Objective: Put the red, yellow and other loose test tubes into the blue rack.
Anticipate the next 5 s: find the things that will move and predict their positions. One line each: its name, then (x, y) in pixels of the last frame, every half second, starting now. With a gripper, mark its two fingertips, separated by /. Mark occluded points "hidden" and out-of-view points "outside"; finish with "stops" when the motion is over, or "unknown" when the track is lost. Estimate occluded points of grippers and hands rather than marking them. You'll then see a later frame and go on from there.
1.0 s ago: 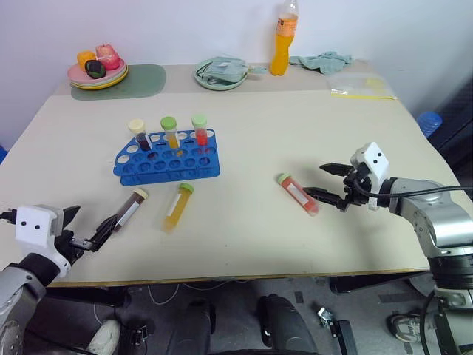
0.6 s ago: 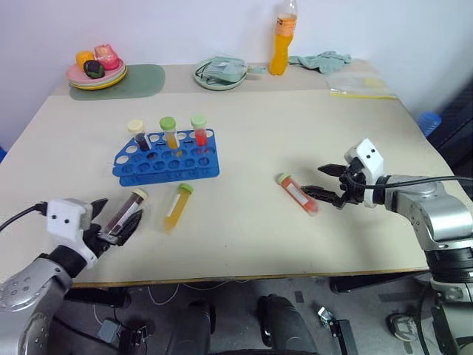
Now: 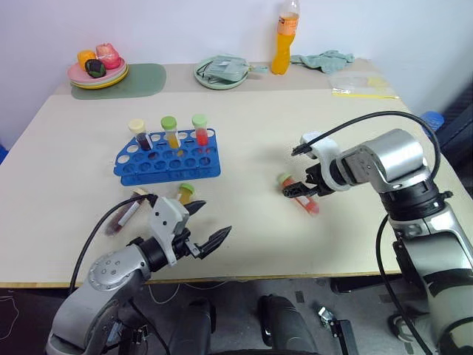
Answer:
red test tube with light green cap: (298, 195) (290, 192) (186, 134) (188, 137) (191, 141) (192, 145) (193, 153) (197, 154) (201, 153) stops
yellow test tube with green cap: (178, 207) (178, 207) (174, 209) (174, 209) (174, 209) (173, 209) (171, 210) (174, 209) (177, 207) (148, 176) (150, 147)
left gripper: (206, 202)/(232, 226) (209, 208)/(235, 233) (140, 183)/(175, 192) (140, 184)/(175, 193) (140, 185)/(175, 194) (139, 178)/(175, 191) (134, 143)/(177, 182) (164, 182)/(191, 202) (171, 199)/(193, 207) (138, 173)/(158, 178) (140, 150)/(159, 152)
right gripper: (306, 175)/(282, 192) (295, 183)/(281, 193) (191, 122)/(175, 132) (193, 126)/(178, 136) (194, 131)/(181, 139) (198, 134)/(184, 149) (218, 149)/(203, 176) (219, 165)/(211, 200) (218, 174)/(210, 210) (217, 176)/(209, 213) (219, 176)/(207, 208)

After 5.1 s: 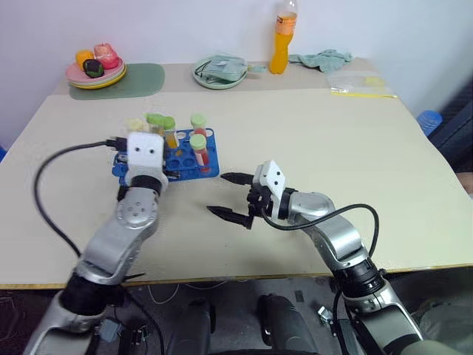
yellow test tube with green cap: (157, 141) (168, 142) (170, 143) (169, 149) (167, 153) (166, 156) (163, 158) (165, 157) (171, 155) stops
dark brown test tube with cream cap: hidden (126, 212) (126, 212) (125, 212) (123, 213) (121, 214) (119, 216) (107, 197) (87, 141) (125, 135) (140, 149)
left gripper: (148, 146)/(167, 147) (159, 140)/(176, 139) (161, 137)/(177, 135) (159, 143)/(176, 142) (123, 160)/(150, 169) (88, 177)/(123, 197) (101, 197)/(128, 213) (101, 184)/(120, 193) (79, 131)/(98, 133) (115, 127)/(133, 124) (129, 140)/(150, 139)
right gripper: (220, 176)/(205, 206) (224, 173)/(208, 202) (227, 170)/(209, 199) (225, 169)/(208, 198) (223, 169)/(206, 199) (220, 170)/(204, 200) (217, 170)/(202, 200) (218, 173)/(203, 204) (217, 184)/(206, 218) (213, 182)/(202, 216) (215, 180)/(203, 213)

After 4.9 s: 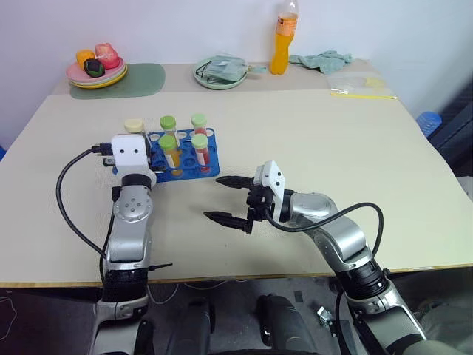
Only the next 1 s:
dark brown test tube with cream cap: (140, 146) (140, 157) (140, 156)
left gripper: (129, 138)/(146, 135) (129, 147)/(160, 149) (63, 168)/(102, 171)
right gripper: (215, 180)/(203, 213) (215, 180)/(202, 213) (262, 156)/(250, 184)

